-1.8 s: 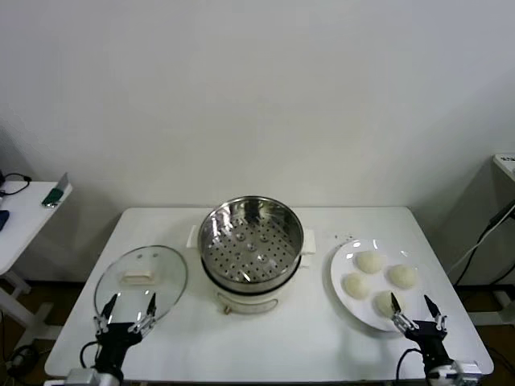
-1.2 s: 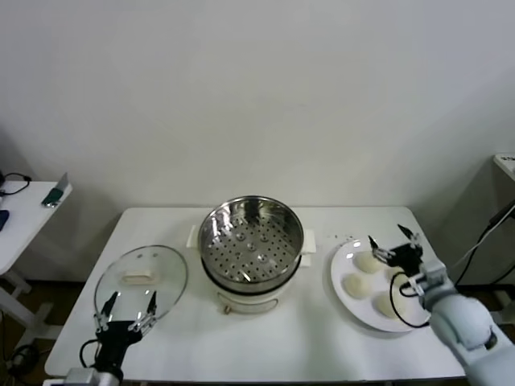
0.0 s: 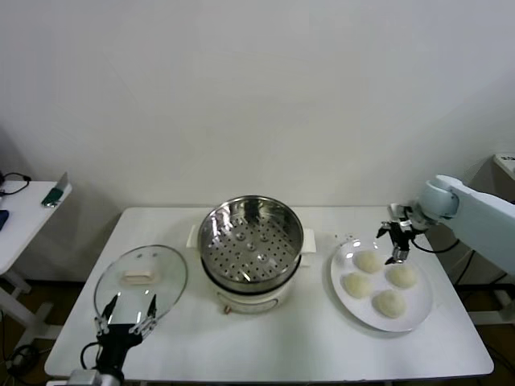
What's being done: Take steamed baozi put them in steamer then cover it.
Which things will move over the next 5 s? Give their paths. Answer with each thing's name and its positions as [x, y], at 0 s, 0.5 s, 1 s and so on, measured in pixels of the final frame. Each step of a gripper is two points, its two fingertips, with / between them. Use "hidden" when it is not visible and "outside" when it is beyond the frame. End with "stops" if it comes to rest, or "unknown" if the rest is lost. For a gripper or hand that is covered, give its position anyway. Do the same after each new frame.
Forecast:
white baozi: [369, 261] [369, 261] [369, 261] [367, 260] [349, 209] [292, 210] [262, 225] [253, 224] stops
robot's right gripper: [380, 244]/[387, 270] [373, 251]/[380, 276] [369, 254]/[375, 275] [370, 250]/[375, 266] [334, 194]/[345, 209] [271, 213]/[291, 221] [251, 226]/[269, 229] [249, 223]/[267, 226] [245, 220]/[273, 224] [279, 184]/[303, 204] [344, 216]/[354, 244]

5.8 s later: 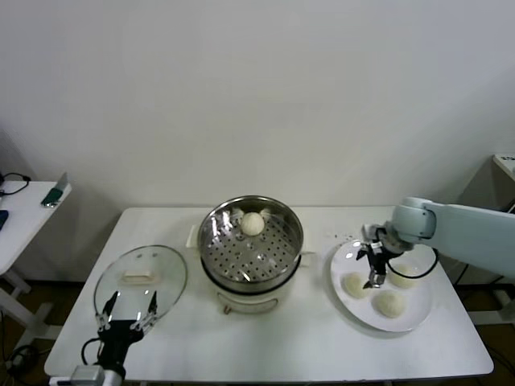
white baozi: [356, 285] [356, 285] [356, 283] [355, 264] [324, 227] [261, 215] [228, 234] [224, 241] stops
robot's right gripper: [361, 264]/[367, 292] [358, 271]/[363, 298] [359, 275]/[363, 295] [359, 256]/[364, 276] [313, 200]/[318, 222] [250, 211]/[256, 232] [227, 229]/[232, 249] [224, 231]/[230, 253] [258, 209]/[267, 237] [357, 228]/[367, 257] [393, 268]/[403, 299]

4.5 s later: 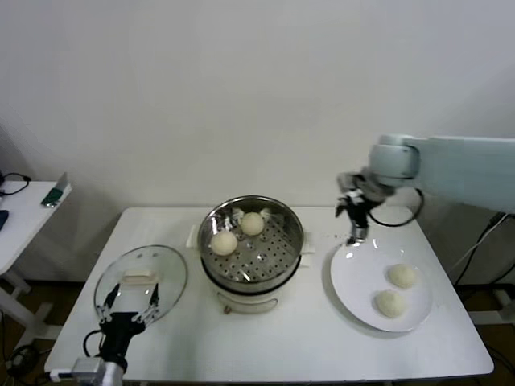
white baozi: [390, 303] [390, 303] [390, 303] [390, 303] [388, 303] [386, 291] [374, 252] [320, 255] [266, 258] [252, 264] [251, 267]
robot's right gripper: [357, 228]/[367, 257] [393, 268]/[403, 299] [393, 282]/[402, 313] [391, 288]/[399, 319] [390, 291]/[398, 317] [388, 286]/[396, 309] [362, 217]/[378, 237] [285, 222]/[310, 236] [248, 253]/[273, 260] [239, 264]/[264, 269] [243, 259]/[275, 267]

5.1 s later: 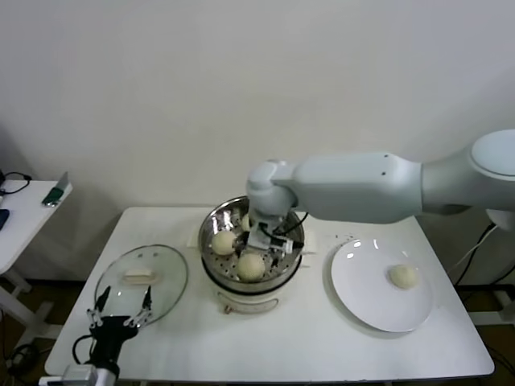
white baozi: [402, 276] [402, 276] [402, 276] [402, 276] [402, 276] [401, 267] [400, 259] [393, 241] [337, 226] [285, 224] [276, 235]
robot's right gripper: [250, 252]/[282, 262] [333, 200]/[353, 225] [401, 225]/[414, 252] [411, 253]/[421, 280] [408, 261]/[417, 288] [403, 265]/[412, 291] [402, 265]/[409, 287] [389, 230]/[399, 252] [325, 204]/[333, 228] [282, 217]/[290, 241] [278, 230]/[285, 252]

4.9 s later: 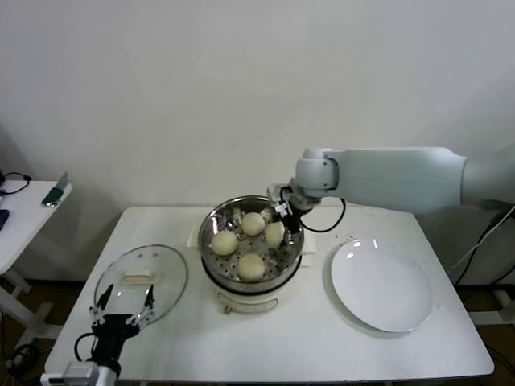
white baozi: [276, 234] [275, 240] [275, 242] stops
robot's left gripper: [114, 283]/[153, 283] [114, 283]/[153, 283] [113, 283]/[152, 282] [116, 276]/[155, 277] [113, 262]/[152, 267] [96, 257]/[137, 264] [115, 264]/[134, 281] [127, 269]/[136, 287] [130, 261]/[136, 278] [130, 256]/[135, 269] [135, 263]/[137, 266]
robot's right gripper: [278, 227]/[286, 250] [277, 230]/[285, 255] [272, 220]/[278, 249] [291, 153]/[277, 179] [377, 161]/[351, 176] [419, 251]/[388, 258] [410, 281]/[378, 286] [408, 292]/[376, 296] [410, 299]/[377, 304] [410, 303]/[377, 307] [407, 302]/[374, 307]

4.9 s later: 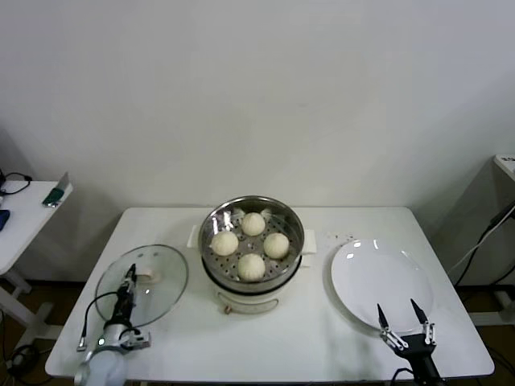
glass lid with white handle: [142, 285] [142, 285] [113, 261] [157, 242] [202, 224] [240, 232] [253, 238] stops
robot's left gripper: [135, 263]/[137, 268] [135, 263]/[135, 265] [102, 235]/[103, 237] [116, 198]/[118, 201] [189, 193]/[190, 195] [237, 199]/[238, 201] [248, 206]/[249, 208] [248, 209]/[248, 211] [247, 209]/[247, 211] [249, 204]/[252, 216] [238, 198]/[250, 223]
robot's right gripper: [408, 302]/[374, 307] [406, 302]/[372, 308] [408, 300]/[374, 307] [406, 292]/[371, 299] [405, 290]/[370, 297] [404, 294]/[369, 300] [403, 295]/[368, 301] [402, 296]/[367, 302] [401, 296]/[366, 302] [397, 296]/[363, 303] [393, 297]/[360, 303]

